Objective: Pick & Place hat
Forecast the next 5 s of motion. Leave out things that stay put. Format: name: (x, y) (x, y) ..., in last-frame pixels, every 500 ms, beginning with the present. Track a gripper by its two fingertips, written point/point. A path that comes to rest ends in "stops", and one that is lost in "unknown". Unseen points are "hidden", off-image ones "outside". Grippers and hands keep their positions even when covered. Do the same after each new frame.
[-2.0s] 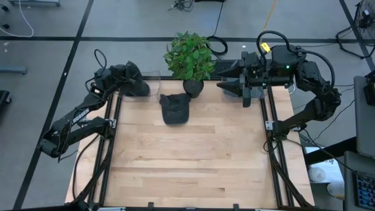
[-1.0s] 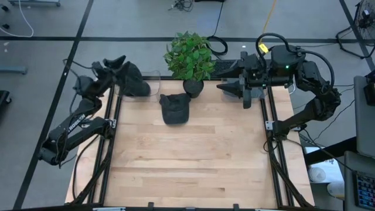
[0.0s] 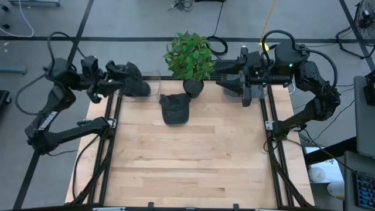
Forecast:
robot's left gripper: (130, 75)/(124, 84) (138, 80)/(132, 89) (166, 100)/(162, 110) (172, 104)/(173, 117) (167, 100)/(170, 113) (170, 108)/(171, 119) (172, 114)/(173, 124) (173, 117)/(175, 126) (171, 113)/(173, 121) (171, 112)/(171, 113) (171, 120)/(171, 120)
robot's right gripper: (216, 82)/(216, 72) (211, 83)/(211, 74) (211, 83)/(211, 74) (213, 87)/(212, 78) stops

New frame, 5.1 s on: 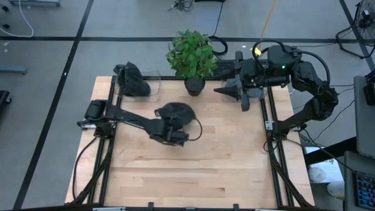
black baseball cap: (176, 115) (177, 113) (178, 112) (179, 110) (175, 93) (171, 76) (170, 112) (178, 123) (183, 126) (183, 128) (182, 129)
robot's left gripper: (169, 120)/(169, 120) (161, 108)/(162, 108) (163, 112)/(163, 113) (158, 102)/(158, 102) (139, 82)/(139, 82) (144, 75)/(144, 75) (145, 100)/(145, 100) (154, 107)/(154, 107) (163, 109)/(163, 109) (162, 112)/(162, 112) (160, 113)/(160, 113)
robot's right gripper: (214, 89)/(213, 79) (214, 87)/(213, 76) (214, 86)/(213, 75) (213, 85)/(213, 73) (212, 87)/(212, 75) (208, 102)/(208, 89) (210, 105)/(209, 94) (217, 111)/(215, 100) (215, 127)/(212, 117) (209, 125)/(207, 116) (207, 123)/(207, 123)

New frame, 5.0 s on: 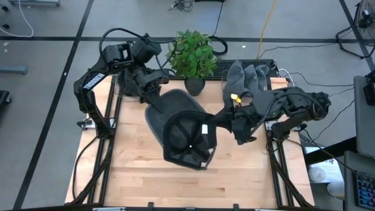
black baseball cap: (182, 129) (208, 125) (224, 112) (200, 90) (188, 69) (189, 56) (189, 36) (186, 38) (187, 42) (176, 48) (170, 53)
robot's left gripper: (160, 113)/(160, 113) (162, 109)/(160, 108) (167, 82)/(163, 86) (154, 75)/(152, 80) (145, 63)/(144, 73) (144, 46)/(147, 71) (141, 50)/(146, 75) (152, 55)/(156, 75) (170, 55)/(175, 72) (162, 39)/(172, 54) (160, 50)/(160, 51)
robot's right gripper: (207, 123)/(207, 123) (223, 111)/(223, 111) (226, 91)/(226, 91) (200, 67)/(200, 67) (195, 47)/(195, 47) (199, 35)/(199, 35) (205, 12)/(205, 12) (202, 12)/(202, 12) (197, 16)/(197, 16) (191, 32)/(191, 32) (196, 31)/(196, 31)

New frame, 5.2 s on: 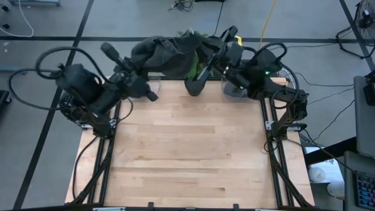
black baseball cap: (168, 55) (155, 53) (133, 34) (106, 27) (99, 27) (119, 36) (134, 46) (134, 50) (142, 53) (155, 55) (142, 50)
robot's left gripper: (155, 51)/(155, 51) (144, 44)/(144, 44) (118, 20)/(118, 20) (89, 17)/(89, 17) (85, 15)/(85, 15) (100, 24)/(100, 24) (125, 37)/(125, 37) (129, 41)/(129, 41) (131, 44)/(131, 44) (152, 45)/(152, 45) (141, 44)/(141, 44)
robot's right gripper: (194, 34)/(194, 34) (202, 64)/(205, 52) (210, 72)/(221, 55) (218, 120)/(217, 101) (233, 134)/(229, 116) (235, 137)/(231, 123) (237, 139)/(232, 126) (241, 137)/(236, 124) (240, 110)/(245, 101) stops

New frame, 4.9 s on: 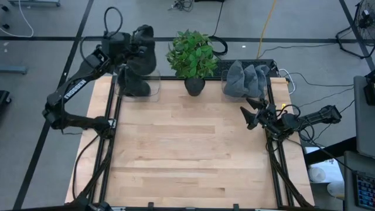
black baseball cap: (142, 51) (145, 47) (139, 59) (140, 68) (141, 73) (140, 77) (142, 78) stops
robot's left gripper: (141, 44)/(141, 44) (139, 41)/(139, 41) (137, 53)/(137, 53) (138, 62)/(138, 62) (139, 67)/(139, 67) (143, 76)/(143, 76) (143, 72)/(149, 70) (155, 67)/(167, 70) (172, 74)/(178, 87) (174, 86)/(178, 103) (154, 91)/(158, 106)

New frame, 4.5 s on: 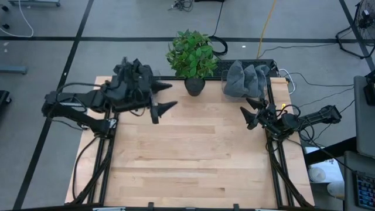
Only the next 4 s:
robot's left gripper: (174, 86)/(178, 103) (154, 91)/(158, 106) (146, 101)/(149, 114) (145, 106)/(146, 119) (135, 95)/(142, 106) (137, 98)/(144, 108) stops

